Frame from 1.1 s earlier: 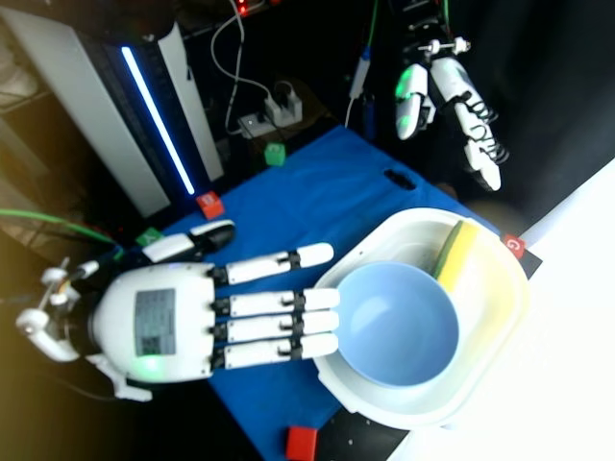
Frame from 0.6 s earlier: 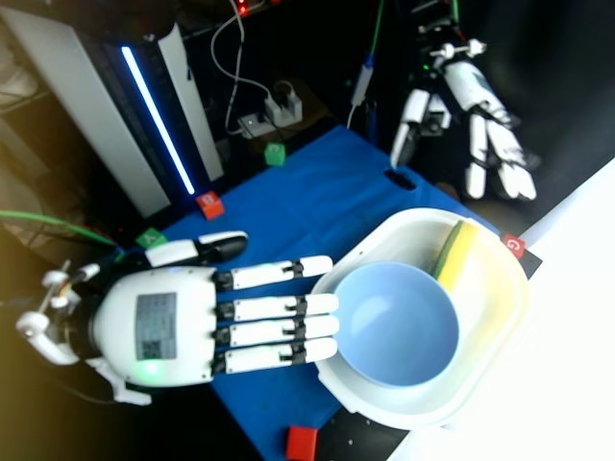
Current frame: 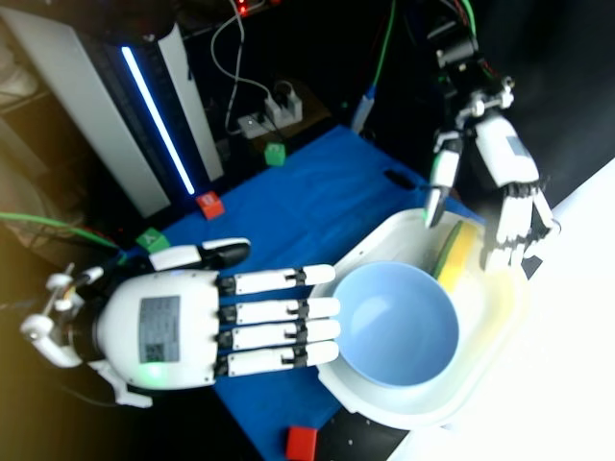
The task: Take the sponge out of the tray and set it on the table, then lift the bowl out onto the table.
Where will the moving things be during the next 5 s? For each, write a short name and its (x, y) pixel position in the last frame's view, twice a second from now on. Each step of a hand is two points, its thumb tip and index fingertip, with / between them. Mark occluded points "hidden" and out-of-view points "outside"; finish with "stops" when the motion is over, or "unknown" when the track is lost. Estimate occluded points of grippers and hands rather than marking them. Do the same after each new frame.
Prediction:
yellow and green sponge: (455, 255) (453, 247) (422, 227) (383, 204) (344, 180) (337, 177) stops
left robot hand: (248, 248)/(333, 273) (248, 249)/(331, 278) (247, 249)/(329, 275) (246, 248)/(326, 270) (245, 247)/(323, 266) (236, 233)/(319, 245) (236, 223)/(326, 229) (282, 240)/(378, 251) (328, 257)/(430, 273) (329, 275)/(426, 298) (332, 286)/(420, 307)
right robot hand: (430, 225)/(489, 268) (442, 230)/(492, 250) (411, 208)/(459, 234) (369, 180)/(417, 218) (327, 152)/(375, 202) (331, 123)/(404, 157) (342, 101)/(441, 117) (339, 109)/(435, 131) (336, 118)/(430, 144) (334, 122)/(427, 147) (332, 127)/(425, 147)

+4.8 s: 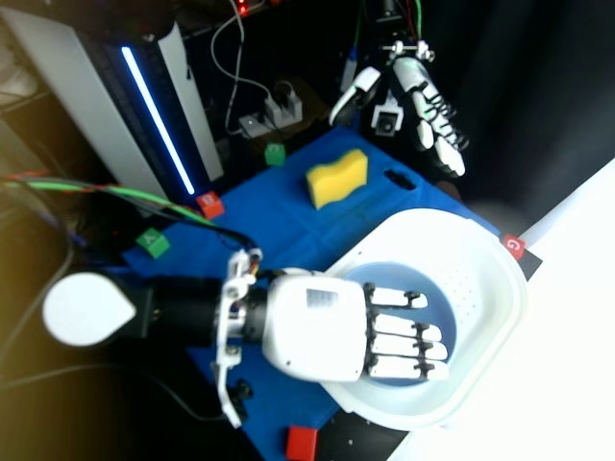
light blue bowl: (392, 325) (396, 328) (399, 332) (402, 336) (399, 331) (391, 314) (364, 248) (335, 208) (307, 205) (278, 203) (280, 190)
white perforated tray: (415, 319) (409, 320) (407, 325) (405, 329) (403, 331) (401, 331) (398, 331) stops
left robot hand: (328, 280)/(426, 303) (338, 295)/(412, 313) (345, 302)/(405, 302) (353, 309)/(397, 290) (350, 308)/(393, 292) (341, 296)/(382, 282) (304, 238)/(346, 224) (276, 205)/(315, 193) (258, 210)/(294, 201) (241, 214)/(272, 209) (228, 193)/(293, 209)
right robot hand: (332, 124)/(426, 148) (332, 132)/(423, 146) (333, 133)/(423, 147) (334, 134)/(424, 148) (332, 133)/(423, 150) (330, 132)/(422, 151) (328, 131)/(420, 151) (328, 129)/(420, 148) (332, 124)/(425, 139) (336, 120)/(430, 131) (335, 119)/(430, 129)

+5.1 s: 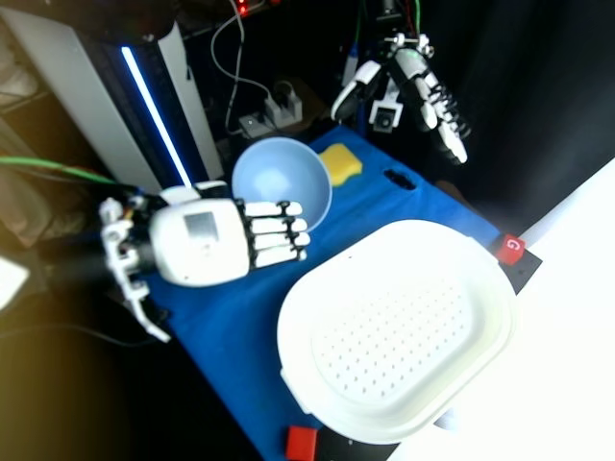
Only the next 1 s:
light blue bowl: (282, 186) (261, 178) (264, 180)
left robot hand: (226, 187)/(300, 208) (209, 168)/(299, 193) (170, 162)/(251, 183)

